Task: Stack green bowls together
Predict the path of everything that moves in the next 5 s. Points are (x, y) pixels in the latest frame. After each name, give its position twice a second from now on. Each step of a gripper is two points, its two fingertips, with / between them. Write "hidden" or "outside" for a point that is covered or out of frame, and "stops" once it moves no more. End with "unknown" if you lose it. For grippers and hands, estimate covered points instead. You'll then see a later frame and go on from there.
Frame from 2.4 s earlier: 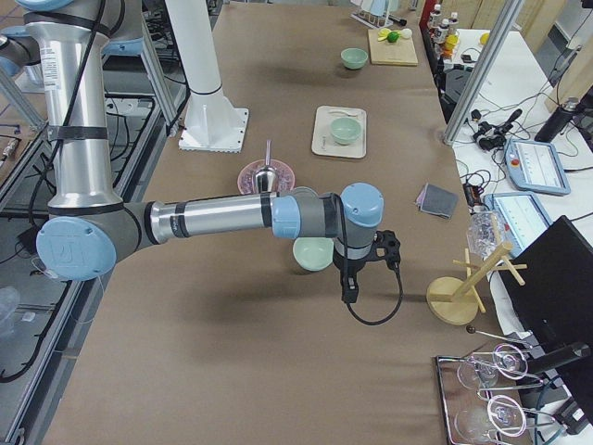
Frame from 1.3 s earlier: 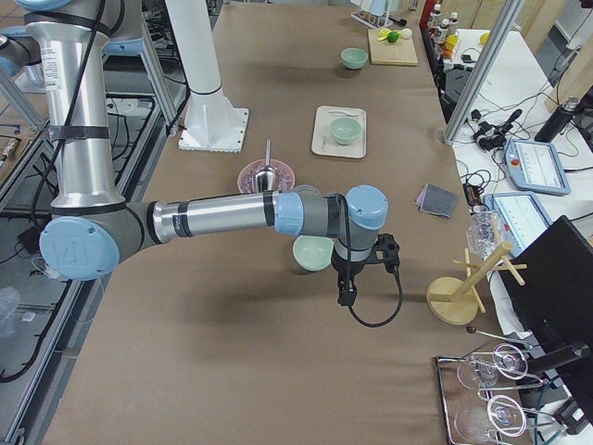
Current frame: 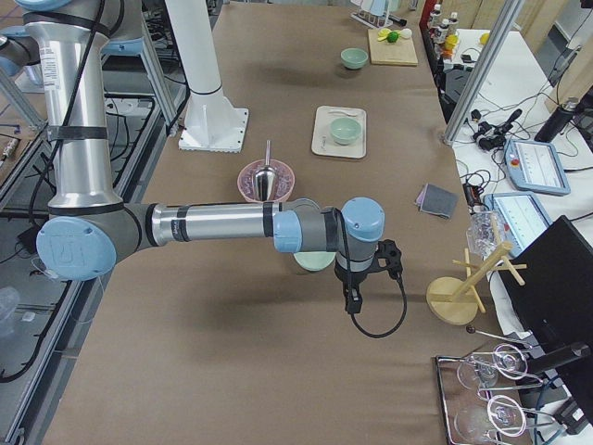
green bowl: (313, 253) (313, 253) (313, 253) (313, 253) (313, 253) (313, 253) (323, 237) (336, 214) (347, 165) (354, 130) (350, 122)
robot's left gripper: outside outside outside/(337, 3) (343, 2)/(341, 9) (343, 2)/(341, 9) (343, 2)/(341, 9) (342, 2)/(340, 9) (346, 7)/(344, 15) (350, 34)/(349, 41) (350, 51)/(348, 58) (349, 56)/(348, 60)
robot's right gripper: (343, 276)/(349, 308) (344, 269)/(350, 300) (339, 255)/(342, 282) (329, 251)/(332, 275) (314, 260)/(317, 281) (312, 264)/(313, 281) (318, 264)/(318, 265) (336, 228)/(336, 229) (347, 170)/(347, 171) (348, 137)/(347, 138) (345, 126)/(345, 126)

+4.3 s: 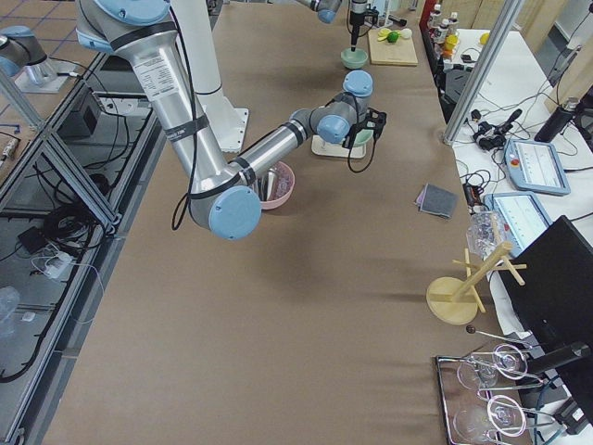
green bowl: (355, 133) (351, 125) (348, 117) (347, 118) (347, 123) stops
green bowl: (354, 58) (353, 59) (352, 60) (352, 58) (352, 55) (352, 58) (352, 61) (351, 71) (349, 96) (348, 109) (348, 116)
robot's left gripper: (351, 47)/(349, 54) (349, 55)/(347, 60) (349, 58)/(349, 59) (350, 57)/(349, 57) (348, 53)/(348, 53) (348, 49)/(348, 49) (346, 52)/(346, 53) (344, 73)/(345, 73) (345, 97)/(345, 97) (343, 108)/(343, 108) (345, 113)/(346, 113)
robot's right gripper: (349, 146)/(349, 146) (346, 128)/(346, 129) (344, 122)/(344, 122) (345, 127)/(345, 127) (341, 130)/(341, 131) (341, 132)/(341, 132) (343, 131)/(341, 134) (356, 123)/(347, 139) (366, 149)/(357, 171) (366, 174)/(360, 198) (365, 175)/(359, 200)

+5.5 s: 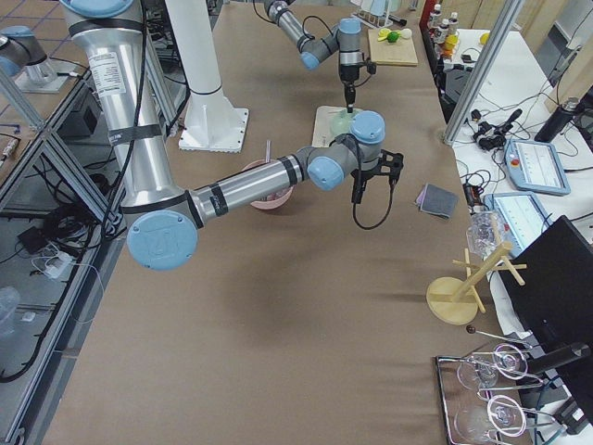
robot's left gripper: (347, 113)/(348, 115) (347, 104)/(350, 108) (352, 73)/(353, 76) (351, 38)/(347, 42) (350, 7)/(344, 13) outside/(330, 5) outside/(330, 5) outside/(332, 0) outside outside outside
robot's right gripper: (363, 175)/(358, 200) (363, 176)/(358, 200) (364, 185)/(361, 211) (363, 216)/(364, 243) (364, 254)/(369, 283) (362, 276)/(367, 306) (362, 279)/(368, 310) (363, 280)/(369, 311) (359, 286)/(364, 317) (352, 288)/(357, 320) (342, 286)/(346, 317)

